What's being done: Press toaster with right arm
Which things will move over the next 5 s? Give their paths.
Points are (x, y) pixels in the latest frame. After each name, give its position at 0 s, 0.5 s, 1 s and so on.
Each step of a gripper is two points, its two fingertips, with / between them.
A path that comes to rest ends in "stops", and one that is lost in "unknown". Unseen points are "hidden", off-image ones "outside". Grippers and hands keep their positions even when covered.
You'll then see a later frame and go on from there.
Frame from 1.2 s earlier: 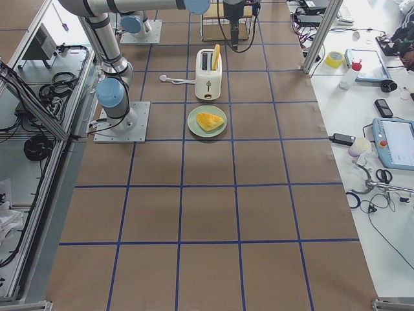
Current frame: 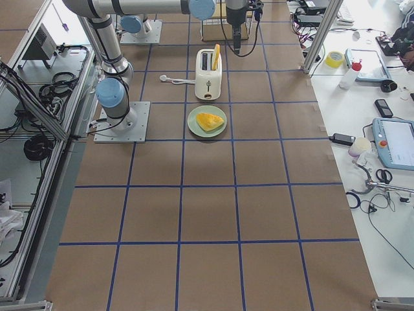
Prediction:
black robot gripper: (237, 54)/(237, 52) (237, 54)/(237, 53) (231, 58)/(231, 57) (222, 64)/(222, 62) (217, 71)/(216, 70) (212, 78)/(211, 77) (209, 85)/(207, 83) (210, 87)/(208, 85) (210, 89)/(207, 88) stops

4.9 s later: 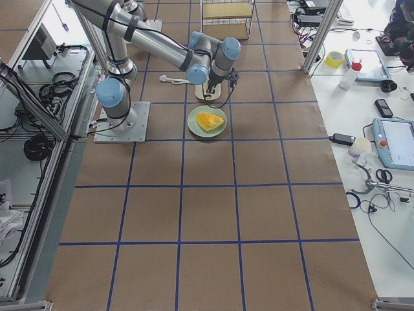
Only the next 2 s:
black robot gripper: (210, 93)/(207, 92) (221, 76)/(220, 75) (233, 60)/(232, 58) (237, 54)/(237, 52) (239, 51)/(239, 49)

